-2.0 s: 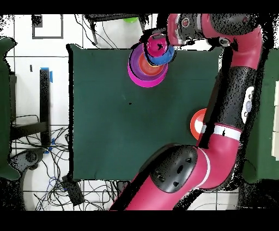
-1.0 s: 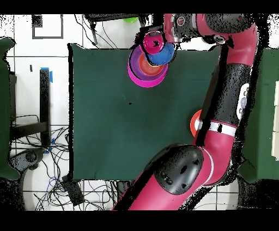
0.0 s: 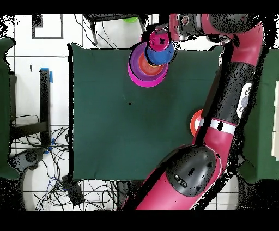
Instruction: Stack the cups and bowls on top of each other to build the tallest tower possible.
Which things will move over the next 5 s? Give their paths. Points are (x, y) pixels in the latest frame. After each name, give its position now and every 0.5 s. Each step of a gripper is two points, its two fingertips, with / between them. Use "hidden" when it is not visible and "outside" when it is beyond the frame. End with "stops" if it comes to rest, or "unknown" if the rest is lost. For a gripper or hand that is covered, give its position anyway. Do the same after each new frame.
small pink cup: (160, 41) (160, 44) (159, 46) (158, 45) (159, 45) (160, 44) (159, 44) (160, 44) (163, 45) (163, 44) (161, 43)
gripper: (157, 28)/(157, 28) (158, 32)/(158, 32) (155, 33)/(155, 33) (154, 33)/(154, 33) (156, 32)/(156, 32) (157, 33)/(157, 33) (156, 32)/(156, 32) (157, 32)/(157, 32) (160, 33)/(160, 33) (160, 32)/(160, 32) (158, 30)/(158, 30)

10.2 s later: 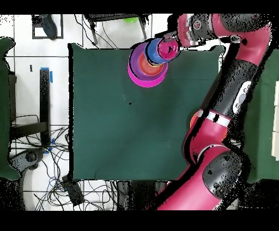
small pink cup: (168, 49) (171, 53) (173, 52) (172, 52) (171, 52) (172, 51) (171, 49) (166, 50) (161, 50) (164, 51) (162, 52)
gripper: (165, 37)/(165, 37) (168, 43)/(168, 43) (170, 40)/(170, 40) (169, 40)/(169, 40) (168, 41)/(168, 41) (171, 39)/(171, 39) (170, 38)/(170, 38) (163, 38)/(163, 38) (159, 38)/(159, 38) (163, 40)/(163, 40) (163, 35)/(164, 45)

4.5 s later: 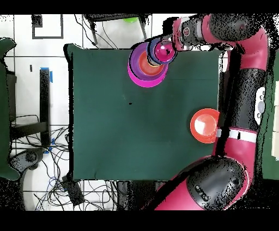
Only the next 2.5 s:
gripper: (163, 40)/(163, 40) (163, 35)/(164, 45) (158, 35)/(159, 47) (157, 34)/(158, 46) (161, 31)/(162, 43) (164, 24)/(164, 37)

